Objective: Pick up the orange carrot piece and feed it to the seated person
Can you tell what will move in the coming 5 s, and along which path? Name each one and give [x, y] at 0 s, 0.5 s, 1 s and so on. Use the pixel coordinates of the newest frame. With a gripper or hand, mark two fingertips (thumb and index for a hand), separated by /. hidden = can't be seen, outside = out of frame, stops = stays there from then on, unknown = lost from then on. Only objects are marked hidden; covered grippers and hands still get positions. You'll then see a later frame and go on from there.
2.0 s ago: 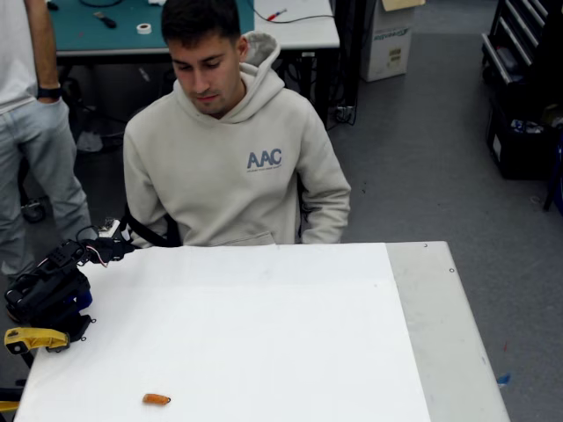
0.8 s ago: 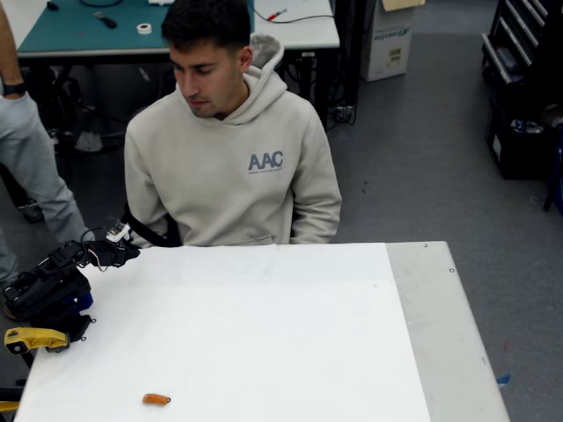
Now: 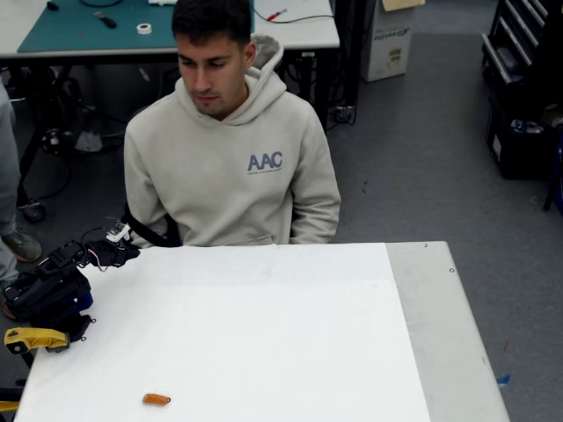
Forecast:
gripper: [140, 252]/[141, 252] [140, 252]/[141, 252] [140, 252]/[141, 252] [139, 251]/[140, 252] [141, 251]/[141, 251] [159, 247]/[159, 247] [186, 268]/[186, 268] [188, 308]/[188, 308] [175, 339]/[175, 339] [159, 363]/[159, 363] [164, 376]/[164, 376]

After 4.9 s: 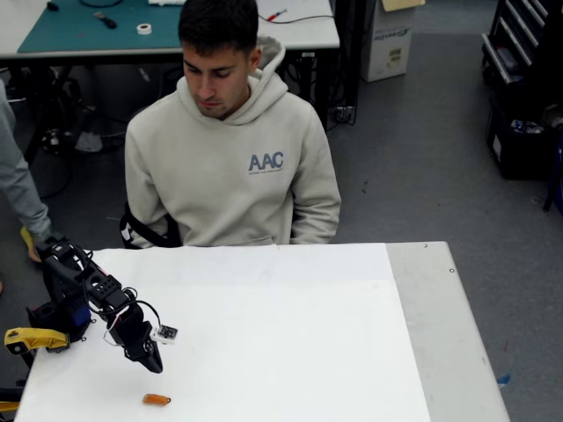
gripper: [163, 371]/[163, 371] [160, 392]/[160, 392] [156, 395]/[156, 395] [156, 396]/[153, 406] [158, 394]/[152, 406] [159, 391]/[154, 404] [156, 390]/[151, 403] [151, 392]/[145, 405] [149, 399]/[143, 412] [155, 400]/[150, 410] [156, 400]/[154, 404]

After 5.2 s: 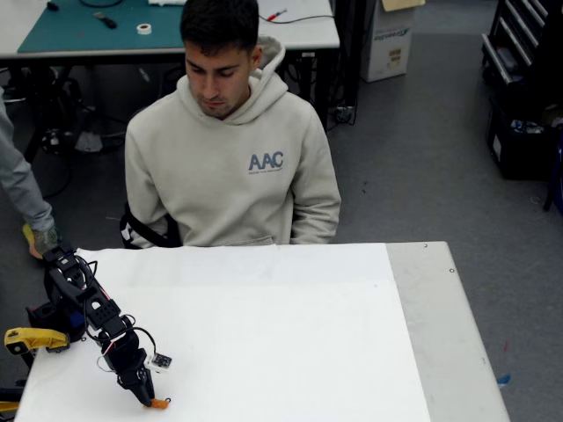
orange carrot piece: [156, 404] [156, 404] [153, 409] [155, 408] [155, 408] [155, 408] [155, 408] [155, 408] [155, 409] [161, 396] [189, 326]
gripper: [156, 400]/[154, 404] [157, 399]/[155, 403] [162, 386]/[162, 386] [164, 384]/[162, 388] [137, 392]/[129, 405] [145, 387]/[138, 401] [150, 382]/[145, 396] [161, 391]/[150, 404] [156, 406]/[143, 419] [161, 411]/[155, 417] [184, 389]/[180, 393]

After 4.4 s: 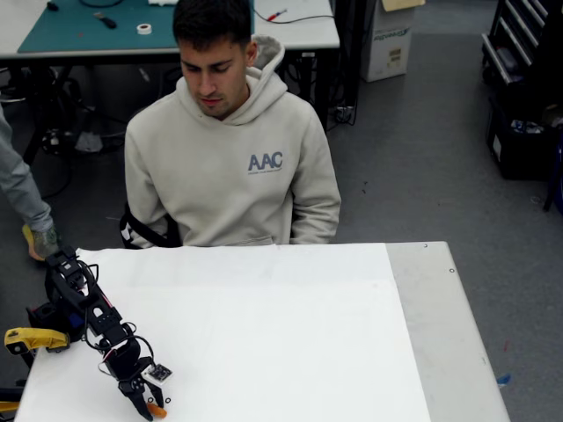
orange carrot piece: [156, 410] [184, 340] [211, 270] [215, 200] [199, 140] [198, 129] [201, 131] [197, 127] [202, 126] [226, 106] [223, 111]
gripper: [160, 410]/[149, 420] [174, 404]/[170, 408] [223, 276]/[221, 279] [219, 165]/[217, 162] [204, 124]/[200, 122] [205, 123]/[201, 121] [206, 124]/[202, 122] [203, 120]/[199, 118] [203, 119]/[190, 113] [210, 124]/[196, 117] [232, 153]/[231, 152]

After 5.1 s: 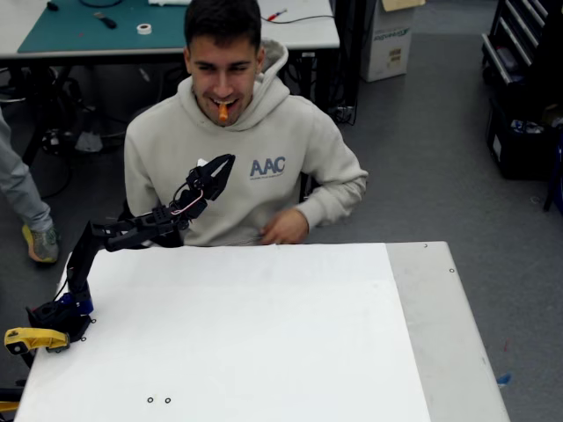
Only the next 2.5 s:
orange carrot piece: [223, 112] [210, 112] [197, 112] [188, 113] [188, 117] [189, 120]
seated person's hand: [262, 231]/[260, 243] [235, 192]/[235, 197] [207, 153]/[209, 152] [186, 122]/[189, 116] [187, 125]/[190, 119] [187, 128]/[191, 121]
gripper: [233, 153]/[232, 153] [217, 163]/[217, 164] [177, 221]/[178, 221] [159, 236]/[159, 237] [129, 262]/[130, 262] [128, 264]/[128, 264]

